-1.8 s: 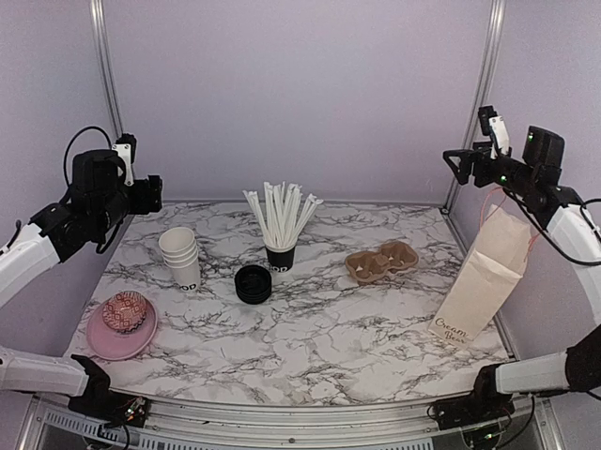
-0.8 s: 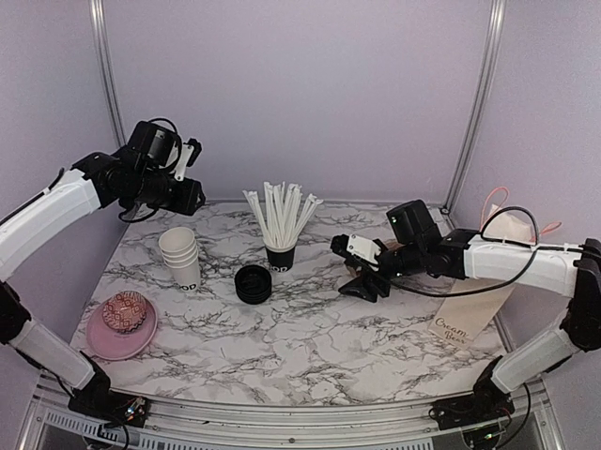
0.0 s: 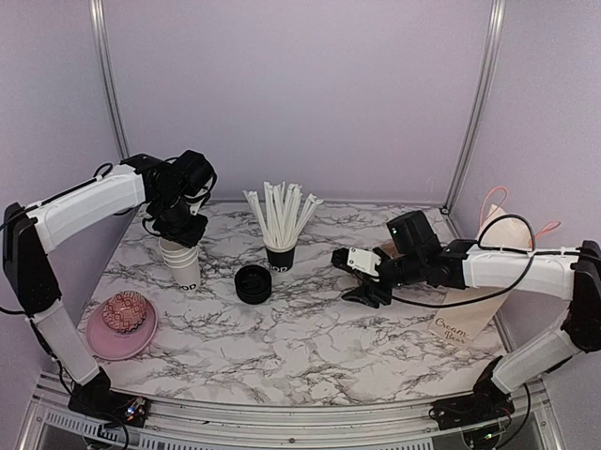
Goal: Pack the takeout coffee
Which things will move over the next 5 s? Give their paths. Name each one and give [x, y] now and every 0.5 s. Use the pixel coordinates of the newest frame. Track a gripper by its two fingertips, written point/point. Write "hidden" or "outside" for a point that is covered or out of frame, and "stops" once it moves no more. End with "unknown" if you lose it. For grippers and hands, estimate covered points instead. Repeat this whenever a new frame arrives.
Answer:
white paper cup: [180, 252] [175, 249] [170, 246] [166, 241] [165, 223] [224, 239] hidden hidden [306, 331] stops
robot's left gripper: [184, 240]/[193, 244] [186, 243]/[191, 245] [184, 235]/[185, 235] [181, 234]/[181, 234] [172, 214]/[172, 214] [232, 227]/[232, 227] [294, 321]/[294, 321] [313, 340]/[313, 340] [308, 303]/[319, 325] [261, 263]/[275, 275] [260, 277]/[270, 286]
robot's right gripper: [343, 297]/[348, 272] [344, 297]/[348, 273] [345, 297]/[349, 273] [345, 297]/[349, 273] [345, 297]/[349, 273] [349, 291]/[355, 268] [361, 265]/[372, 244] [361, 263]/[372, 243] [360, 265]/[371, 244] stops

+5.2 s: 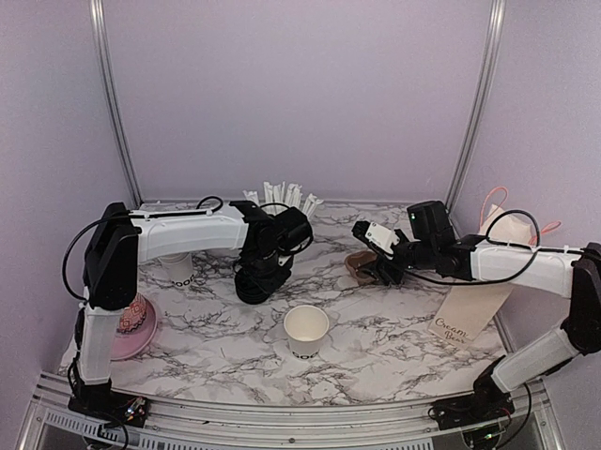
black cup lid: [253, 279] [254, 280] [258, 281] [260, 282] [260, 282] [260, 282] [259, 271] [273, 231] [295, 197] [291, 184] [290, 184]
robot's left gripper: [260, 278]/[269, 286] [261, 282]/[269, 290] [263, 286]/[273, 294] [247, 259]/[262, 268] [241, 267]/[253, 273] [243, 271]/[250, 276] [242, 266]/[246, 268] [261, 225]/[264, 226] [285, 198]/[287, 198] [284, 189]/[286, 187] [284, 190]/[286, 189]
robot's right gripper: [360, 268]/[370, 247] [360, 268]/[370, 247] [359, 269]/[369, 248] [359, 270]/[369, 249] [358, 271]/[368, 249] [359, 272]/[368, 250] [359, 274]/[368, 253] [342, 224]/[351, 199] [325, 207]/[323, 178] [306, 213]/[301, 181] [301, 205]/[299, 175]

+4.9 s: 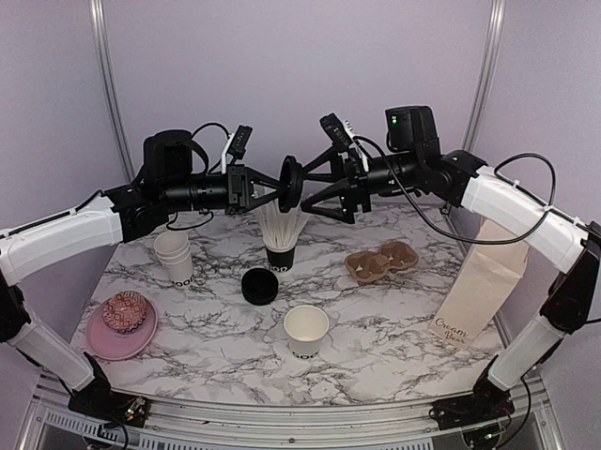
black cup lid: [290, 184] [290, 185] [290, 187] [303, 212] [309, 252] [315, 291] [315, 311] [310, 316] [306, 321] stops
robot's left gripper: [284, 190]/[285, 189] [284, 194]/[286, 193] [283, 196]/[287, 192] [242, 226]/[257, 225] [228, 238]/[245, 241] [229, 240]/[246, 243] [229, 246]/[247, 249] [229, 249]/[247, 252] [229, 252]/[247, 255] [240, 268]/[256, 269] [269, 306]/[281, 304]
robot's right gripper: [302, 207]/[299, 176] [296, 208]/[292, 181] [295, 203]/[291, 182] [314, 232]/[313, 206] [331, 281]/[324, 254] [327, 318]/[317, 291] [328, 320]/[318, 294] [325, 321]/[315, 295] [324, 327]/[311, 294] [323, 305]/[317, 266] [337, 308]/[341, 292]

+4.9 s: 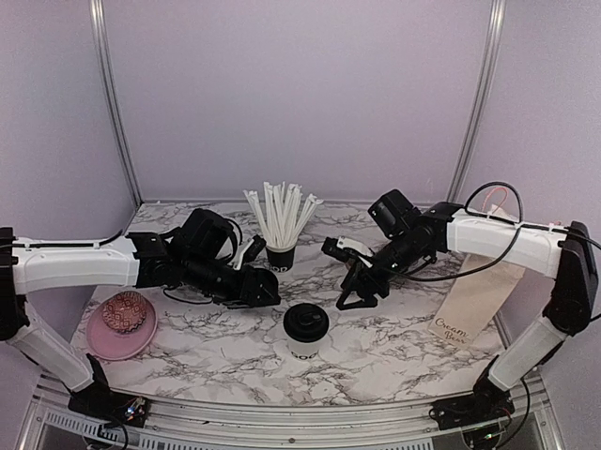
white paper cup: [306, 331] [306, 331] [306, 331] [306, 331] [306, 331] [306, 331] [305, 331] [304, 331] [304, 330] [315, 341] [321, 332]
black cup lid: [306, 322] [306, 322] [307, 323] [307, 323] [306, 323] [306, 323] [305, 323] [304, 323] [304, 322] [312, 315] [334, 312]
robot's left gripper: [267, 304]/[279, 302] [278, 319]/[289, 318] [286, 320]/[294, 319] [288, 319]/[294, 318] [283, 318]/[297, 317] [287, 298]/[297, 298] [295, 304]/[302, 304] [293, 307]/[298, 307] [292, 306]/[296, 306] [281, 313]/[294, 313] [282, 305]/[302, 305]
robot's right gripper: [339, 306]/[343, 288] [331, 315]/[334, 304] [330, 320]/[332, 311] [328, 324]/[331, 319] [328, 321]/[331, 313] [325, 332]/[326, 304] [320, 337]/[322, 306] [317, 339]/[321, 310] [319, 339]/[324, 310] [322, 321]/[323, 285] [323, 328]/[323, 293]

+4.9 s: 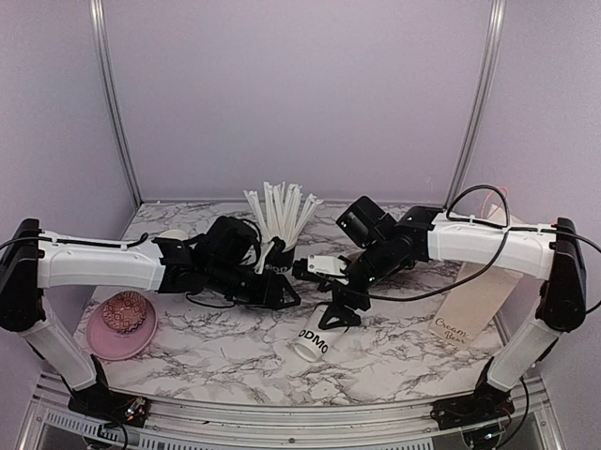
white paper cup: [320, 333] [326, 328] [328, 324] [330, 323] [311, 302] [317, 292] [317, 293] [322, 274] [333, 251] [344, 239] [344, 235]
black cup lid: [333, 312] [336, 308] [340, 307] [344, 308] [326, 285] [332, 274] [332, 275] [337, 256] [344, 236] [349, 227] [346, 224]
robot's left gripper: [284, 303]/[300, 303] [290, 310]/[323, 321] [306, 325]/[336, 337] [306, 337]/[328, 349] [290, 317]/[310, 334] [302, 304]/[320, 323] [301, 305]/[319, 325] [296, 297]/[320, 320] [267, 296]/[296, 319] stops
robot's right gripper: [322, 326]/[321, 291] [347, 293]/[353, 263] [350, 286]/[359, 258] [350, 285]/[359, 257] [350, 266]/[355, 243] [336, 279]/[334, 260] [333, 277]/[330, 264] [332, 274]/[331, 262] [341, 234]/[351, 218] [343, 226]/[355, 209] [340, 229]/[354, 212]

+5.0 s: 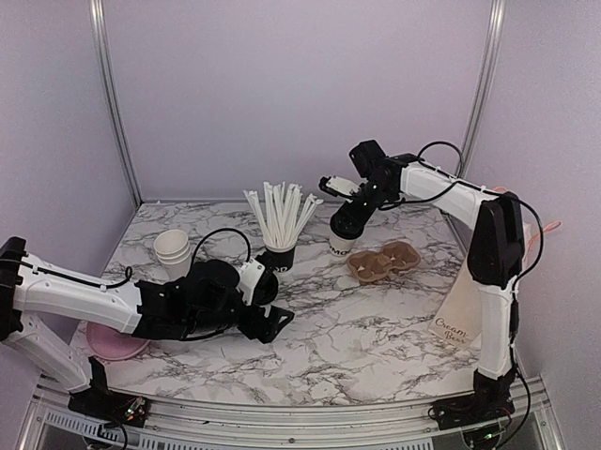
white paper cup: [175, 254] [175, 254] hidden hidden [174, 254] [174, 254] [173, 254] [171, 249] [169, 220] [186, 192] hidden
robot's left gripper: [263, 296]/[293, 317] [259, 295]/[289, 315] [214, 231]/[243, 237] [195, 238]/[205, 242] [180, 232]/[190, 235] [178, 241]/[186, 244] [181, 245]/[184, 245] [181, 243]/[181, 243] [176, 219]/[177, 219] [226, 210]/[227, 210] [291, 314]/[292, 314]
robot's right gripper: [340, 229]/[354, 212] [338, 234]/[356, 213] [347, 223]/[366, 202] [354, 280]/[357, 254] [352, 289]/[352, 261] [353, 289]/[353, 261] [353, 288]/[354, 261] [353, 289]/[353, 262] [352, 290]/[352, 262] [352, 292]/[353, 265] [353, 288]/[358, 262]

